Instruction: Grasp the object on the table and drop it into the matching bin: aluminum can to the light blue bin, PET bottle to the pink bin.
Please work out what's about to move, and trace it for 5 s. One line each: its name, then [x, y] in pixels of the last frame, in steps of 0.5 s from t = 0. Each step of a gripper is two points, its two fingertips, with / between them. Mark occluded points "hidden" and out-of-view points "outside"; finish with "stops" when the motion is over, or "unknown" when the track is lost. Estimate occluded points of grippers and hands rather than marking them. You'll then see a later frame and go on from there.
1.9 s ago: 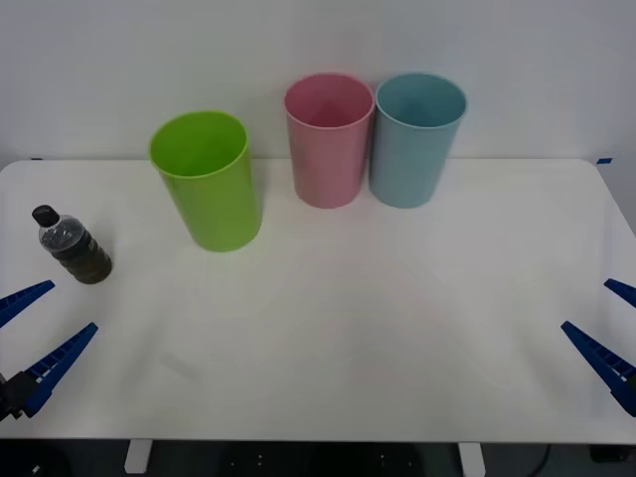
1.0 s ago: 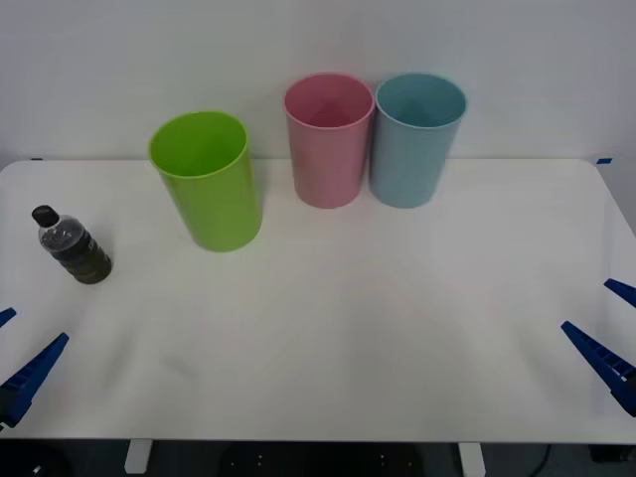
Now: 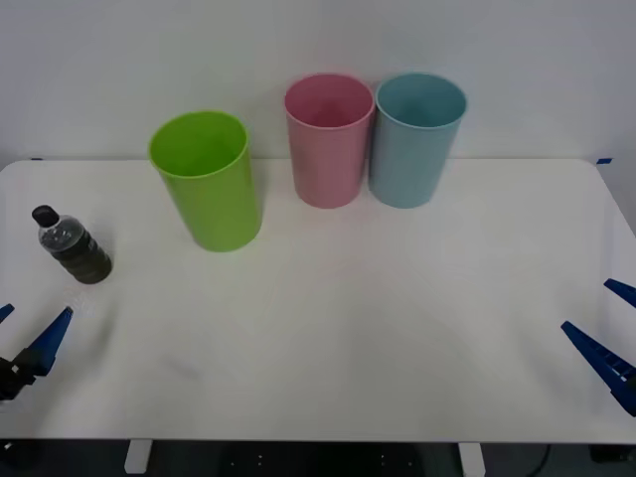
PET bottle with black cap: [75, 248] [75, 248] [75, 248] [75, 248] [75, 248] [75, 248] [70, 248] [66, 247] [59, 232] [48, 180] [36, 127]
robot's left gripper: [63, 311]/[9, 309] [75, 288]/[22, 287] [88, 268]/[36, 268] [93, 254]/[40, 254] [102, 240]/[49, 240] [106, 238]/[54, 238] [88, 238]/[74, 238] [85, 238]/[73, 238] [72, 231]/[60, 231] [42, 200]/[29, 199] [8, 119]/outside

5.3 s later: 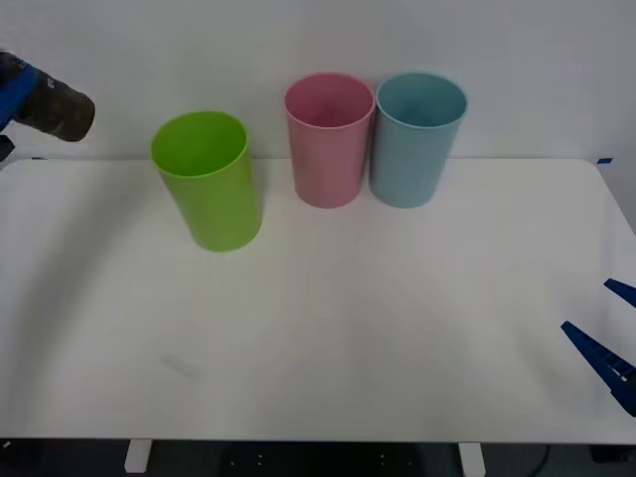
PET bottle with black cap: [28, 91] [120, 49] [216, 33] [270, 24] [311, 21] [327, 23] [326, 71] [326, 143] [329, 149] stops
robot's left gripper: [26, 68]/[17, 71] [128, 23]/[118, 27] [225, 8]/[214, 11] outside outside [340, 3]/[326, 0] [354, 3]/outside [351, 4]/[296, 1] [312, 4]/[264, 9] [245, 19]/[204, 25] [170, 69]/[133, 68]

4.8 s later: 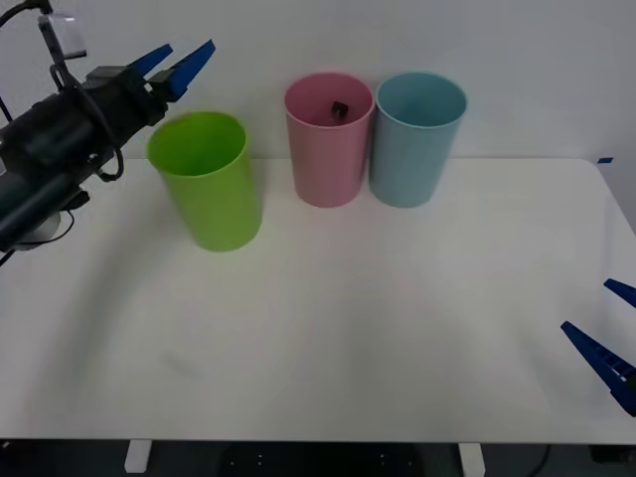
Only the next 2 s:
robot's left gripper: [203, 46]/[164, 49] [122, 118]/[86, 109] [43, 214]/[6, 190] outside [3, 368]/outside

